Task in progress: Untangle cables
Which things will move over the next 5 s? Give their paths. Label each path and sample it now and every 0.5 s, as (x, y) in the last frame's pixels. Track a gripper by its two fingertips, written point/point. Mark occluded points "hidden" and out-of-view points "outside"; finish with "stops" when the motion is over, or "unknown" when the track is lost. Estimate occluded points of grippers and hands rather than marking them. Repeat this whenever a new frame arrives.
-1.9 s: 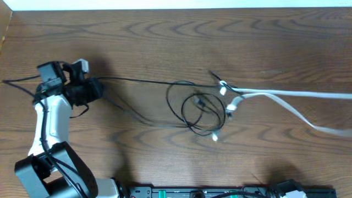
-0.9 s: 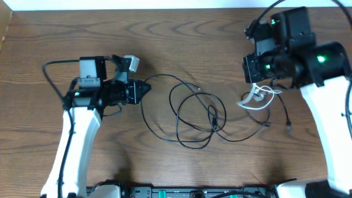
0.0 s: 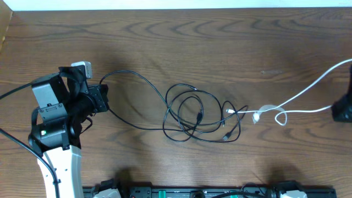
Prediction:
white cable: (297, 102) (313, 108) (281, 115) (291, 115) (296, 115) (294, 115) (293, 114) (293, 114) (292, 112) (283, 105) (272, 99)
long black cable: (173, 110) (176, 110) (176, 110) (185, 112) (188, 114) (187, 114) (187, 114) (187, 114) (187, 112) (180, 103) (168, 97)
short black cable: (190, 112) (189, 111) (189, 111) (189, 111) (189, 111) (189, 111) (189, 111) (188, 111) (186, 109) (182, 107) (181, 106)
robot's left gripper: (104, 87)/(105, 87) (104, 88)/(105, 88) (104, 88)/(105, 88) (106, 87)/(113, 87) (169, 108)/(183, 123) (191, 113)/(198, 129) (220, 103)/(228, 117) (222, 114)/(227, 124) (218, 118)/(219, 119) (163, 64)/(164, 65) (128, 68)/(129, 68)
robot's right gripper: outside outside (320, 88)/(320, 88) outside (342, 91)/(342, 91) (338, 92)/(338, 92) (336, 92)/(336, 92) (331, 91)/(331, 91) stops

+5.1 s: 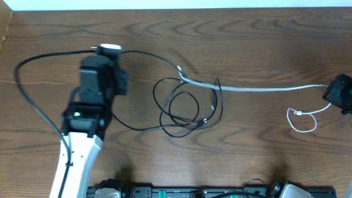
white cable: (269, 97) (265, 93) (297, 109) (297, 110) (297, 111) (297, 111) (296, 111) (294, 110) (294, 109) (294, 111) (293, 112)
long black cable: (165, 96) (154, 92) (162, 103) (169, 104) (173, 105) (173, 105) (173, 105) (172, 104) stops
robot's left gripper: (112, 67)/(113, 67) (83, 70)/(84, 70) (78, 71)/(79, 71) (169, 89)/(174, 92) (184, 125)/(195, 139) (212, 134)/(216, 152) (215, 129)/(217, 140) (210, 129)/(210, 130) (167, 83)/(168, 84) (205, 106)/(212, 122) (226, 111)/(232, 123)

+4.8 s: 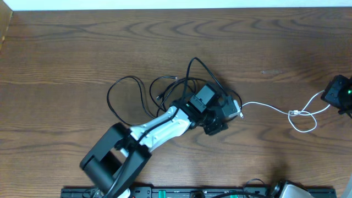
white cable: (293, 112) (292, 111) (289, 71) (296, 58) (305, 52) (315, 46) (343, 65) (333, 84) hidden hidden (350, 95)
robot's left gripper: (222, 115)/(228, 128) (227, 112)/(233, 121) (232, 117)/(237, 127) (231, 118)/(237, 128) (230, 119)/(236, 129) (229, 121)/(234, 130) (228, 122)/(233, 131) (226, 124)/(232, 132) (226, 126)/(231, 134) stops
robot's right gripper: (331, 93)/(331, 93) (325, 90)/(325, 90) (313, 37)/(313, 37) (323, 28)/(323, 28) (342, 26)/(342, 26) outside outside outside outside outside outside

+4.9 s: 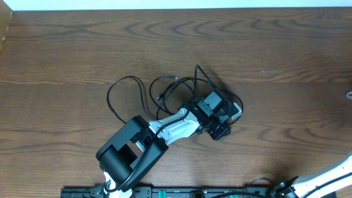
long black cable: (171, 103) (171, 103) (171, 103) (171, 103) (171, 103) (171, 103) (171, 103) (171, 103) (175, 104) (179, 106) (206, 101)
robot's left gripper: (225, 127)/(230, 135) (225, 128)/(230, 135) (224, 127)/(230, 135) (202, 102)/(211, 111) (134, 93)/(145, 97) (116, 94)/(127, 97) (120, 95)/(131, 98) (121, 95)/(132, 98) stops
robot's right gripper: outside outside outside (303, 46)/(329, 58) (260, 65)/(287, 61) (198, 89)/(219, 75) (183, 100)/(202, 96) (179, 107)/(191, 105) (184, 99)/(186, 99) (188, 95)/(188, 95) (286, 41)/(286, 41)

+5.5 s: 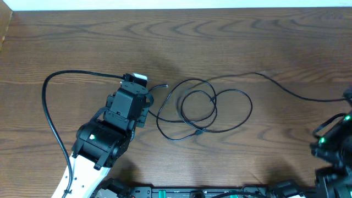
robot's right gripper: outside outside (338, 72)/(338, 72) (331, 74)/(347, 94) (278, 73)/(293, 92) (227, 79)/(250, 80) (237, 84)/(258, 70) (235, 90)/(252, 79) (232, 87)/(247, 80) (226, 81)/(239, 76) (229, 78)/(229, 78)

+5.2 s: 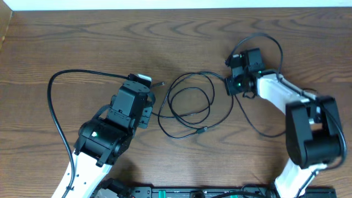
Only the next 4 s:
long black cable: (235, 103) (237, 104) (237, 104) (235, 102) (232, 98) (229, 94) (233, 75) (271, 73) (294, 88)
short black cable: (178, 106) (178, 106) (178, 106) (178, 106) (178, 106) (178, 106) (178, 106) (181, 106) (204, 108)
robot's right gripper: (228, 84)/(228, 84) (277, 32)/(277, 32) (245, 89)/(264, 84) (229, 106)/(244, 98) (232, 103)/(233, 102) (228, 77)/(228, 77) (258, 30)/(258, 30) outside outside

